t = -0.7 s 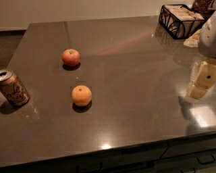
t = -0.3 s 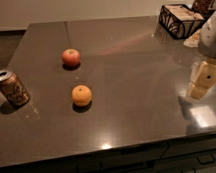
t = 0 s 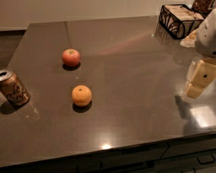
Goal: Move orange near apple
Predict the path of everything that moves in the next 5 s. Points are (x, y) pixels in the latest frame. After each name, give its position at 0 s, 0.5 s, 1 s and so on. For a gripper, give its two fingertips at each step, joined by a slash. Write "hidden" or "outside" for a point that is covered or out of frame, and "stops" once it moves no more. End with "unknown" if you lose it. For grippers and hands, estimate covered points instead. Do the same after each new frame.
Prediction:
orange: (82, 96) (82, 96) (82, 96) (82, 96) (82, 96) (82, 96) (82, 96) (82, 96) (85, 90) (89, 79) (92, 65)
robot gripper: (186, 100)/(182, 44) (162, 100)/(158, 45) (131, 103)/(128, 52) (119, 105)/(115, 56) (107, 110)/(103, 61) (96, 115)/(92, 66) (85, 120)/(81, 71) (81, 113)/(77, 82) (82, 102)/(80, 81) (86, 89)/(85, 71) (88, 73)/(90, 59)

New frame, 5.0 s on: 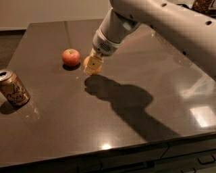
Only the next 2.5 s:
orange: (92, 65) (91, 60) (88, 58) (85, 61) (83, 63) (82, 64)
robot gripper: (88, 73)/(90, 59) (86, 67)/(87, 55) (82, 64)/(85, 53) (79, 67)/(82, 55) (77, 69)/(80, 57) (76, 70)/(79, 58)

